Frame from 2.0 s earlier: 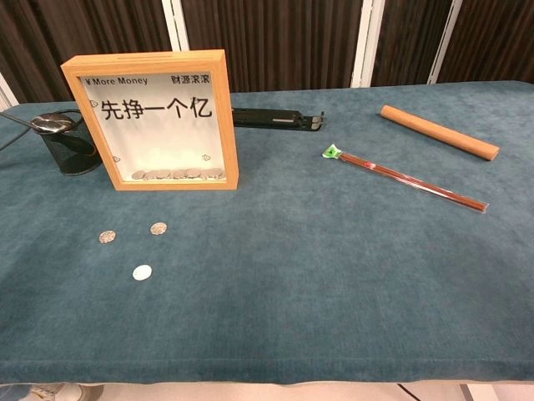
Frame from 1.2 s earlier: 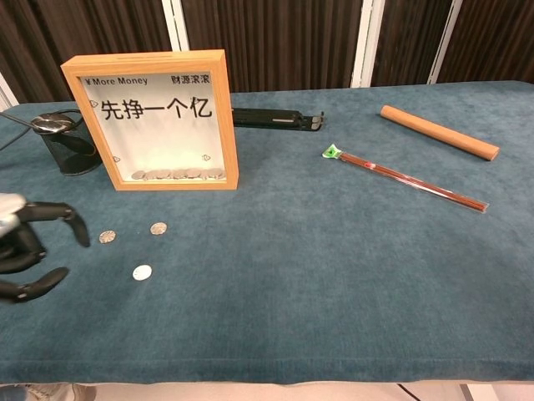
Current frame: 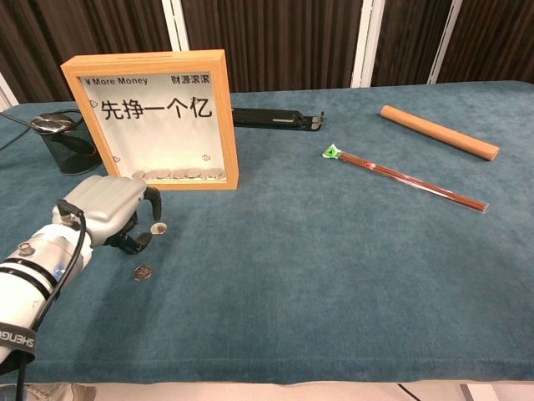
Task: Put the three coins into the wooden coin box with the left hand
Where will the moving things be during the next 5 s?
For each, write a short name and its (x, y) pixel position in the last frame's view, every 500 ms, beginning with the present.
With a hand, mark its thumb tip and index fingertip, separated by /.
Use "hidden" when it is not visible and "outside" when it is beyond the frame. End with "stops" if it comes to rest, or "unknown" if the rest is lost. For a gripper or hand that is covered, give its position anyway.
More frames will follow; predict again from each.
silver coin: (159, 228) (159, 228) (159, 228) (159, 228) (159, 228) (158, 224) (157, 226) (158, 222) (156, 198) (106, 50) (118, 10)
left robot hand: (150, 234)/(157, 221) (151, 237)/(156, 227) (154, 236)/(159, 226) (153, 235)/(159, 225) (155, 234)/(160, 226) (156, 232)/(161, 224) (155, 226)/(159, 223) (157, 222)/(159, 220) (155, 198)/(157, 195) (105, 47)/(107, 42) (116, 9)/(117, 7)

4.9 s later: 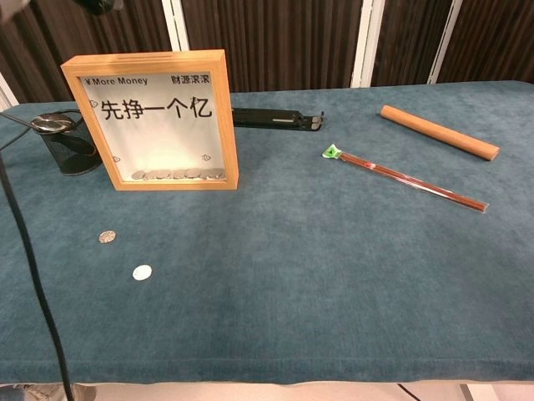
silver coin: (114, 2) (131, 43) (139, 54) (165, 174) stops
left robot hand: (112, 0)/(113, 0) (131, 44)/(132, 36) (139, 50)/(139, 45) (141, 66)/(152, 45) (134, 179)/(152, 158) (127, 296)/(140, 275) (149, 285)/(161, 265) (146, 279)/(158, 260) (140, 282)/(151, 266) (134, 285)/(145, 269) (132, 286)/(143, 270)

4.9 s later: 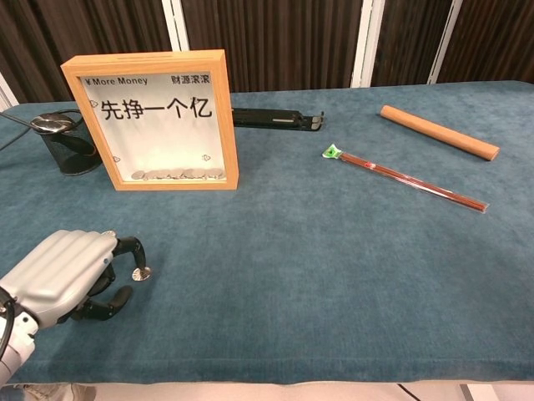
silver coin: (141, 273) (141, 273) (141, 273) (139, 271) (135, 270) (136, 268) (137, 255) (139, 102) (139, 18) (138, 35) (142, 49)
left robot hand: (131, 287)/(142, 270) (135, 285)/(147, 271) (137, 284)/(147, 269) (135, 281)/(144, 270) (133, 274)/(138, 267) (134, 270)/(139, 266) (135, 256)/(139, 251) (137, 102)/(138, 96) (137, 17)/(137, 9) (136, 35)/(136, 26) (141, 50)/(141, 41)

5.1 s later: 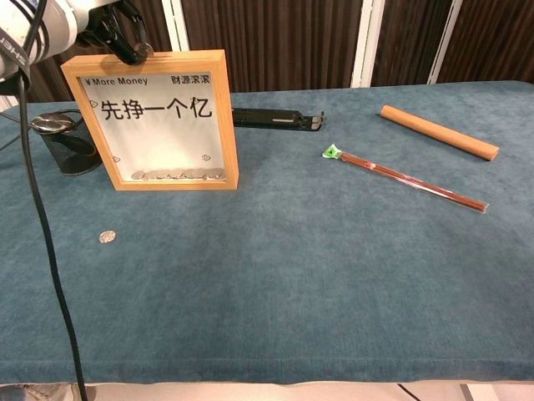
silver coin: (143, 52) (177, 173) stops
left robot hand: (143, 53)/(143, 44) (143, 40)/(154, 33) (67, 134)/(83, 119) (76, 208)/(89, 191) (87, 251)/(97, 234) (100, 247)/(108, 233) (107, 246)/(113, 234) (105, 246)/(111, 234) stops

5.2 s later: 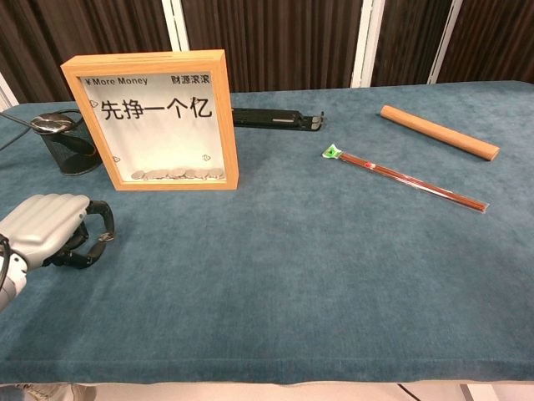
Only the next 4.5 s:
silver coin: (106, 236) (104, 233) (103, 231) (104, 223) (104, 144) (114, 40) (137, 35) (142, 46) (145, 54) (175, 143)
left robot hand: (104, 241)/(111, 233) (103, 240)/(108, 233) (102, 232)/(106, 228) (103, 224)/(105, 220) (102, 144)/(103, 138) (111, 39)/(110, 31) (135, 33)/(134, 26) (141, 45)/(141, 37) (145, 51)/(145, 44) (143, 42)/(150, 18)

